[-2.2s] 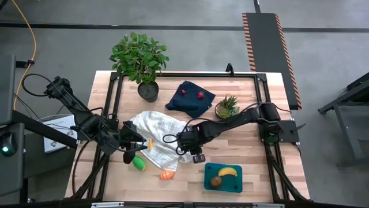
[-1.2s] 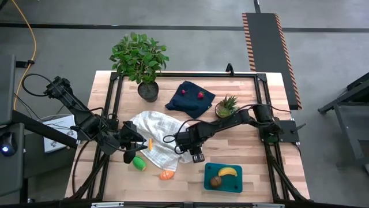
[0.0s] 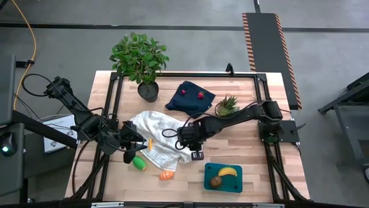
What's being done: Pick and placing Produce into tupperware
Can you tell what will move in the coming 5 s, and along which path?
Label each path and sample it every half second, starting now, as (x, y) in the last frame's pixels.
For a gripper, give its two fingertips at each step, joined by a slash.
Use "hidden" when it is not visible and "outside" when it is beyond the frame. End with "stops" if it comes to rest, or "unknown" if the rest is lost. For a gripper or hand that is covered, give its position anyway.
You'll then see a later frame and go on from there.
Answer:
robot's right gripper: (191, 148)/(191, 145) (192, 140)/(192, 137) (199, 122)/(200, 119) (214, 112)/(215, 109) (231, 108)/(233, 106) (240, 111)/(242, 109) (238, 128)/(240, 125) (237, 142)/(238, 140) (234, 151)/(235, 149) (229, 157)/(231, 155) (227, 166)/(228, 163)

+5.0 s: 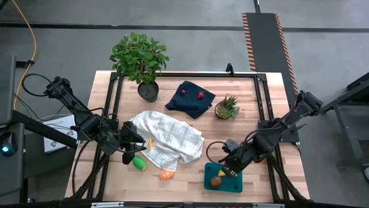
robot's right gripper: (227, 166)/(228, 163) (222, 172)/(224, 169) (221, 177)/(223, 175) stops

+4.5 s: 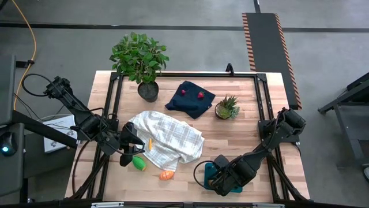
robot's left gripper: (145, 145)/(145, 151) (145, 145)/(145, 151) (145, 145)/(145, 151) (145, 145)/(145, 151) (145, 145)/(145, 151) (145, 145)/(145, 151) (145, 145)/(145, 151) (145, 143)/(146, 149) (146, 142)/(147, 147) (147, 135)/(149, 141) (148, 131)/(150, 136)
robot's right gripper: (222, 179)/(225, 176) (222, 179)/(225, 176) (222, 179)/(225, 176) (221, 179)/(225, 176) (216, 172)/(219, 169) (211, 164)/(214, 161) (209, 156)/(212, 153) (206, 146)/(208, 143) (203, 130)/(205, 127) (200, 116)/(202, 113) (202, 105)/(204, 102)

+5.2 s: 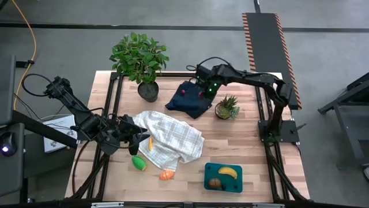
robot's left gripper: (148, 130)/(150, 135) (148, 130)/(150, 134) (148, 130)/(150, 135) (148, 131)/(150, 135) (148, 131)/(150, 136) (147, 133)/(150, 138) (146, 135)/(148, 140) (146, 137)/(147, 143) stops
robot's right gripper: (204, 100)/(206, 97) (204, 95)/(206, 92) (204, 94)/(205, 92) (204, 95)/(206, 92) (205, 97)/(207, 94) (200, 96)/(203, 94) stops

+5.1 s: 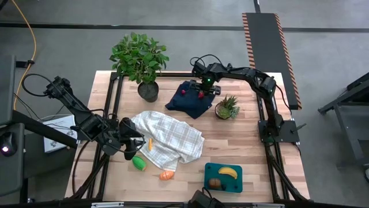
red strawberry: (201, 95) (201, 95) (200, 95) (200, 94) (201, 90) (202, 88) (202, 86) (201, 82) (201, 80) (199, 85) (199, 85)
robot's right gripper: (198, 94)/(204, 95) (198, 95)/(202, 97) (196, 94)/(201, 95) (197, 94)/(201, 96) (197, 92)/(201, 92) (199, 89)/(204, 89) (199, 87)/(204, 87) (199, 83)/(204, 83) (198, 82)/(203, 81) (197, 86)/(202, 84) (197, 86)/(202, 84)

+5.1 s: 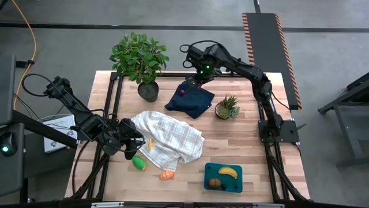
robot's right gripper: (197, 86)/(202, 85) (197, 87)/(202, 85) (197, 87)/(202, 85) (197, 87)/(202, 85) (197, 87)/(202, 85) (197, 87)/(202, 85) (195, 94)/(200, 92) (192, 104)/(197, 101) (190, 115)/(195, 112) (190, 126)/(195, 123) (191, 139)/(197, 136)

